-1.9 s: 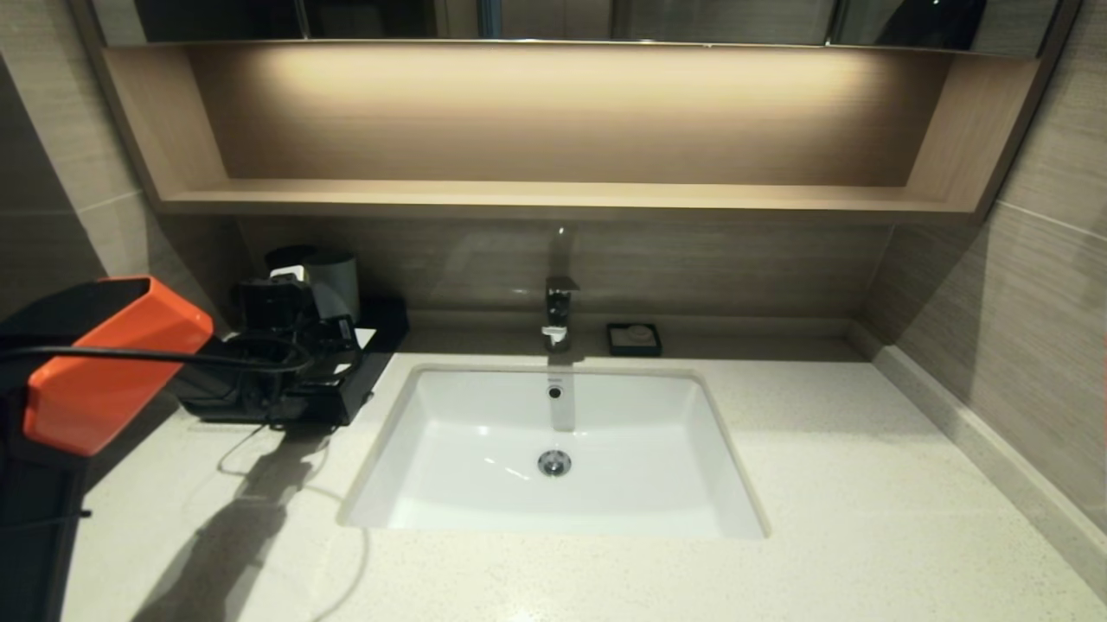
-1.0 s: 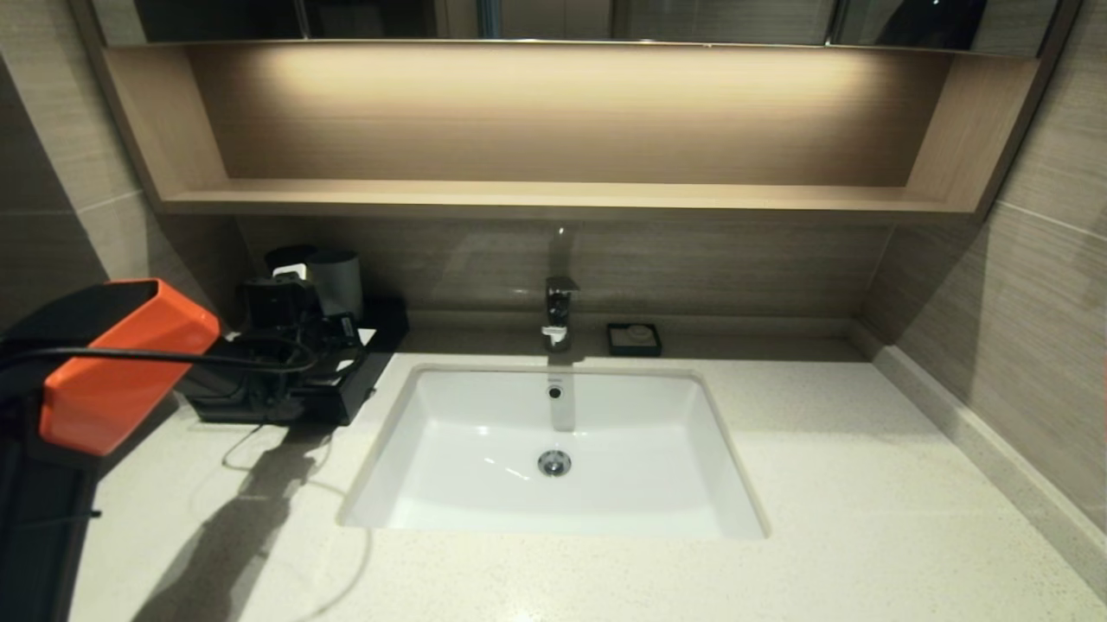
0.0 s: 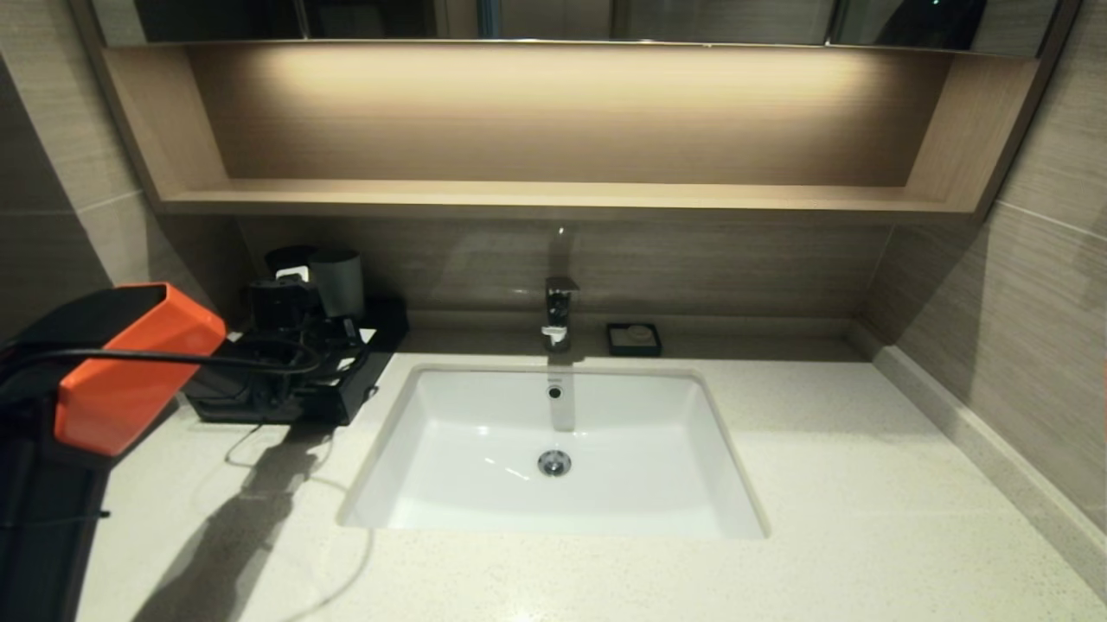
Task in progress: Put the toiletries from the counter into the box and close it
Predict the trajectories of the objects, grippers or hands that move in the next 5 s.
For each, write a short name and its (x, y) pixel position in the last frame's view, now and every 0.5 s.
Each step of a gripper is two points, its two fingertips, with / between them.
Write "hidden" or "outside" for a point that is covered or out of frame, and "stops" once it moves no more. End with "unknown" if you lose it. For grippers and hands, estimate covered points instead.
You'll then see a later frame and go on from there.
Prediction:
robot's left gripper: (337, 323)/(338, 323) (336, 322)/(338, 322) (327, 318)/(329, 318) (312, 314)/(314, 314) (299, 311)/(301, 311) (318, 316)/(320, 315) (316, 315)/(318, 315) (316, 325)/(318, 325) (306, 335)/(308, 334) (294, 347)/(297, 347) (258, 334)/(260, 334)

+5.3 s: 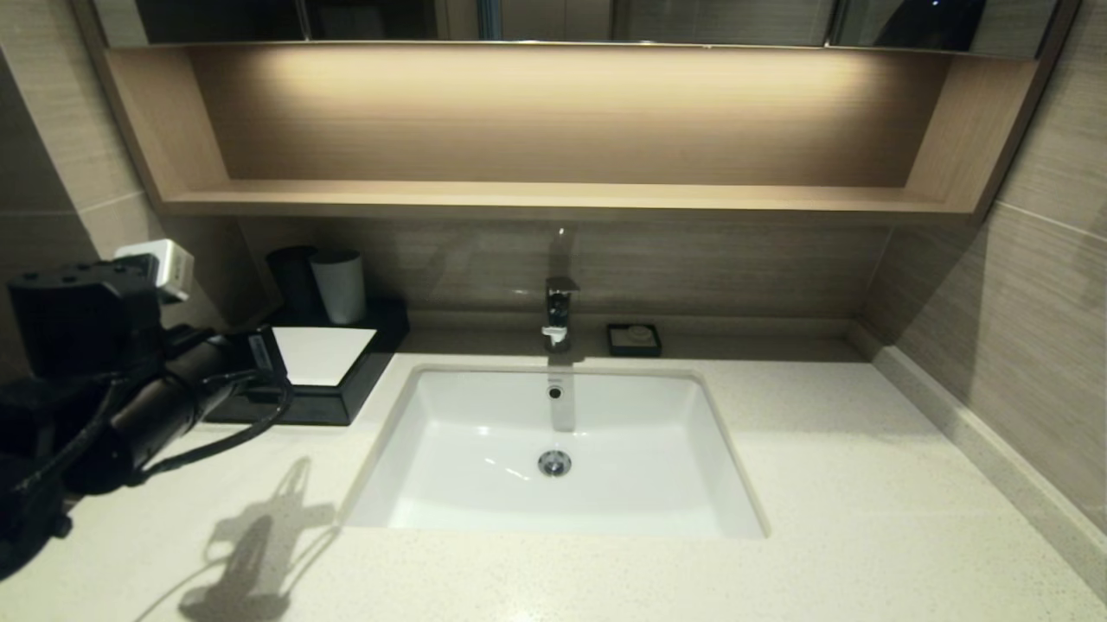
robot's left gripper: (253, 334)/(256, 333) (247, 328)/(250, 328) (239, 334)/(242, 334) (224, 347)/(228, 346) (194, 368)/(197, 367) (147, 421)/(150, 421) (58, 506)/(62, 506) (22, 584)/(26, 584) outside outside outside

